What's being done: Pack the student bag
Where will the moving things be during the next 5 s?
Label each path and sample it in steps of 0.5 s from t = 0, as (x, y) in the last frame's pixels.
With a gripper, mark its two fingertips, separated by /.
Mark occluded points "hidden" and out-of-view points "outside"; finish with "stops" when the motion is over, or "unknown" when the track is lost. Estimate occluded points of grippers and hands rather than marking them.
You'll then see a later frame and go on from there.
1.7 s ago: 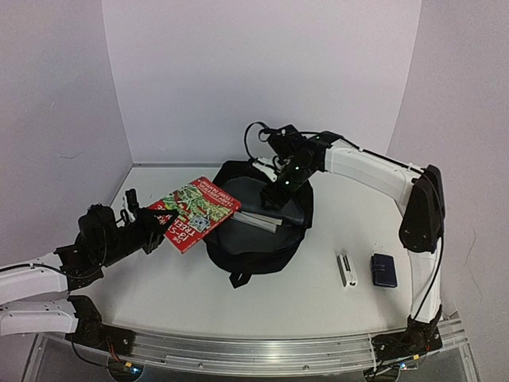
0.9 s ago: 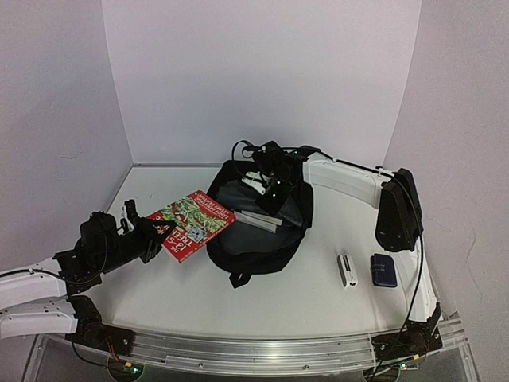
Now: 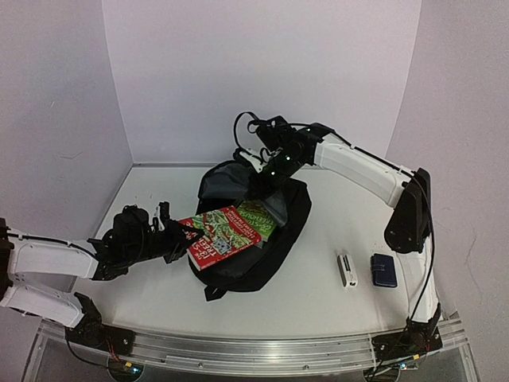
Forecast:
red paperback book: (220, 236) (230, 232) (239, 228) (239, 227) (250, 218) (255, 215) (254, 216) hidden hidden hidden hidden
black backpack: (250, 226) (248, 228) (247, 229) (247, 230) (247, 231) (247, 232) (251, 233) (263, 230) (270, 229) stops
green paperback book: (259, 215) (258, 217) (258, 220) (258, 220) (259, 221) (259, 222) (262, 223) (270, 221) (274, 220) hidden hidden
grey book: (252, 223) (251, 225) (251, 227) (251, 227) (251, 228) (251, 230) (254, 230) (265, 226) (271, 224) stops
left gripper: (204, 232)/(202, 236) (215, 226)/(214, 231) (225, 222)/(223, 227) (223, 228)/(221, 232) (238, 216)/(235, 220) (235, 209)/(232, 218) (222, 209)/(215, 224) (212, 209)/(197, 228) (207, 208)/(188, 230) (208, 207)/(188, 228) (206, 206)/(187, 225)
right gripper: (247, 196)/(252, 199) (246, 196)/(251, 199) (246, 197)/(251, 200) (246, 201)/(251, 204) (247, 201)/(252, 204) (251, 205)/(256, 208) (257, 213)/(262, 216) (265, 222)/(270, 226) (271, 223)/(278, 226) (273, 213)/(287, 215) (268, 226)/(280, 229)

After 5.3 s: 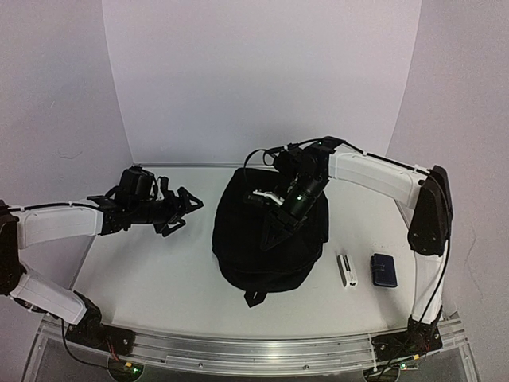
left gripper: (204, 205)/(185, 223) (205, 214)/(195, 224) (210, 221)/(204, 228) (215, 228)/(214, 232) (220, 220)/(219, 224) (223, 210)/(222, 213) (222, 203)/(220, 206) (206, 193)/(200, 204) (211, 211)/(202, 221) (215, 206)/(213, 210) (200, 193)/(195, 197)
right gripper: (262, 247)/(266, 251) (280, 232)/(285, 235) (282, 240)/(291, 242) (285, 247)/(298, 249) (266, 256)/(282, 258) (249, 257)/(266, 261) (261, 227)/(275, 237) (270, 197)/(275, 200) (270, 189)/(275, 192) (270, 182)/(275, 185) (266, 184)/(271, 187)

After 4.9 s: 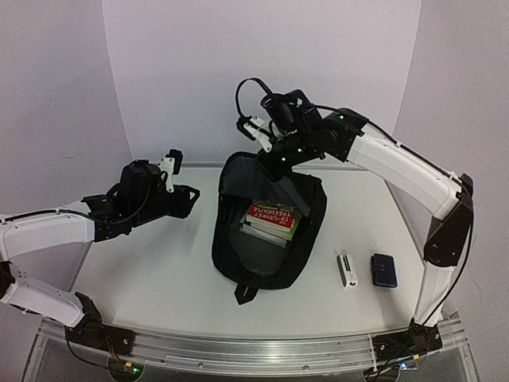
black backpack: (266, 222) (264, 227) (259, 229) stops
left gripper: (200, 192)/(194, 197) (200, 196)/(197, 200) (201, 202)/(200, 206) (216, 206)/(214, 210) (248, 218)/(246, 224) (286, 244)/(284, 252) (301, 251)/(298, 259) (299, 253)/(296, 261) (297, 254)/(295, 262) (294, 259)/(291, 267) (290, 264)/(287, 271)
right gripper: (271, 178)/(277, 181) (245, 206)/(250, 210) (221, 221)/(226, 225) (247, 213)/(257, 217) (298, 206)/(309, 211) (309, 226)/(316, 232) (307, 234)/(313, 240) (306, 235)/(313, 240) (305, 235)/(313, 241) (307, 231)/(314, 237) (309, 225)/(316, 232)

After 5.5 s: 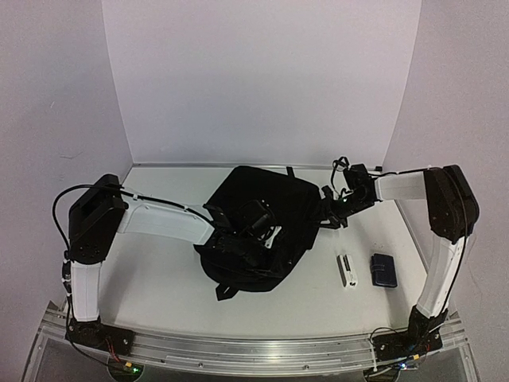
black backpack: (257, 228) (257, 228) (257, 228) (258, 228) (257, 228) (256, 228) (261, 226) (267, 223) stops
left gripper: (286, 270)/(282, 276) (289, 265)/(286, 271) (292, 261)/(288, 267) (274, 269)/(270, 276) (271, 270)/(267, 277) (275, 268)/(272, 274) (269, 269)/(265, 275) (262, 269)/(257, 276) (266, 256)/(262, 261) (266, 250)/(263, 256) (263, 252)/(260, 257)
right gripper: (311, 220)/(318, 226) (301, 233)/(307, 239) (293, 246)/(297, 250) (311, 231)/(314, 235) (310, 224)/(316, 233) (293, 249)/(296, 254) (304, 241)/(306, 244) (319, 224)/(322, 228) (314, 214)/(323, 223) (297, 237)/(301, 242) (288, 268)/(294, 271)

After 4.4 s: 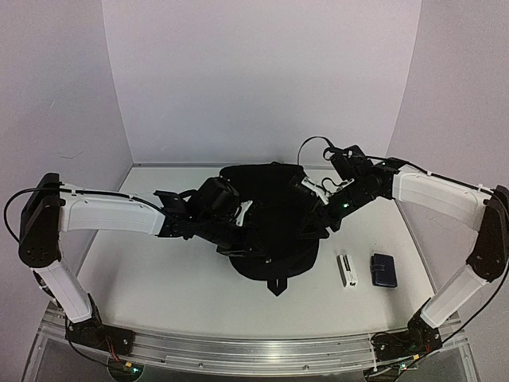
left gripper: (266, 250)/(263, 255) (263, 251)/(260, 257) (257, 257)/(253, 262) (256, 256)/(252, 261) (244, 251)/(240, 256) (237, 244)/(232, 250) (242, 233)/(237, 239) (246, 228)/(241, 235) (250, 229)/(245, 236) (254, 231)/(249, 238) (258, 233)/(253, 239)
right gripper: (298, 232)/(302, 238) (289, 266)/(295, 269) (291, 260)/(296, 263) (293, 261)/(297, 264) (287, 262)/(296, 266) (282, 263)/(294, 268) (282, 262)/(294, 267) (282, 261)/(293, 267) (280, 260)/(290, 267) (278, 259)/(287, 268) (277, 258)/(284, 268)

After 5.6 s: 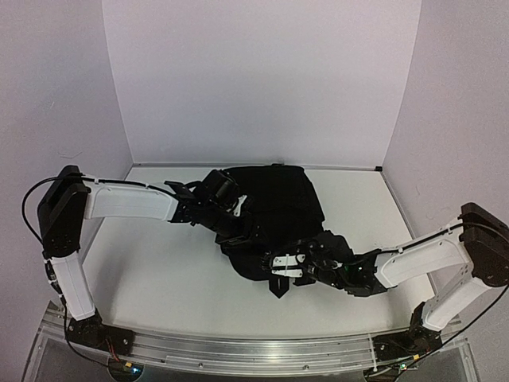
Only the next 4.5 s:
left gripper: (262, 235)/(258, 241) (259, 244)/(254, 249) (238, 245)/(234, 251) (260, 231)/(254, 239) (276, 244)/(270, 251) (277, 245)/(272, 252) (267, 248)/(263, 254) (246, 249)/(243, 253) (227, 238)/(225, 241) (218, 228)/(216, 232)
right gripper: (274, 256)/(280, 269) (274, 258)/(280, 270) (283, 263)/(288, 274) (284, 264)/(289, 274) (285, 264)/(289, 275) (284, 264)/(289, 275) (284, 264)/(289, 275) (286, 265)/(290, 275) (287, 267)/(291, 278) (288, 270)/(293, 279)

